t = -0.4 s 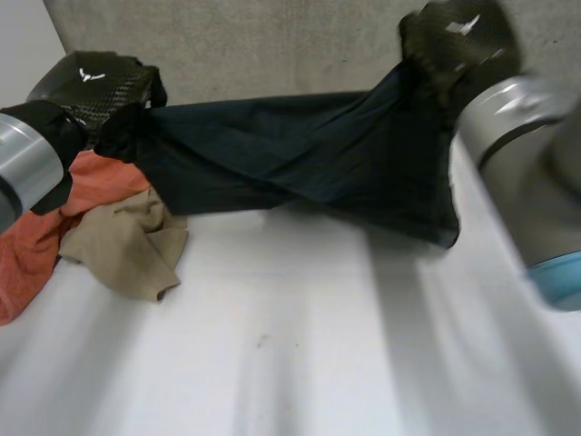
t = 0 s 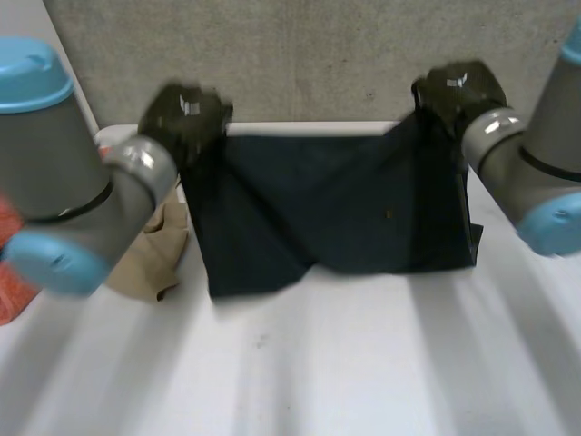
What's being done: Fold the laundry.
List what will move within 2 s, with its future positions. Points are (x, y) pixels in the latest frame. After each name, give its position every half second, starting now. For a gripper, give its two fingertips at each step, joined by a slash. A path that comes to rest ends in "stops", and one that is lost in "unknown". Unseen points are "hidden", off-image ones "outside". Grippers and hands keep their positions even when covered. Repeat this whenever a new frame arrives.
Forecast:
black cloth: (331, 204) (302, 56) (296, 233) (299, 294) (335, 35)
left gripper: (225, 137)/(209, 151) outside (219, 259)/(208, 275) (215, 266)/(199, 283) outside
right gripper: (418, 109)/(431, 124) (418, 8)/(428, 20) (372, 226)/(381, 242) (401, 271)/(413, 287) outside

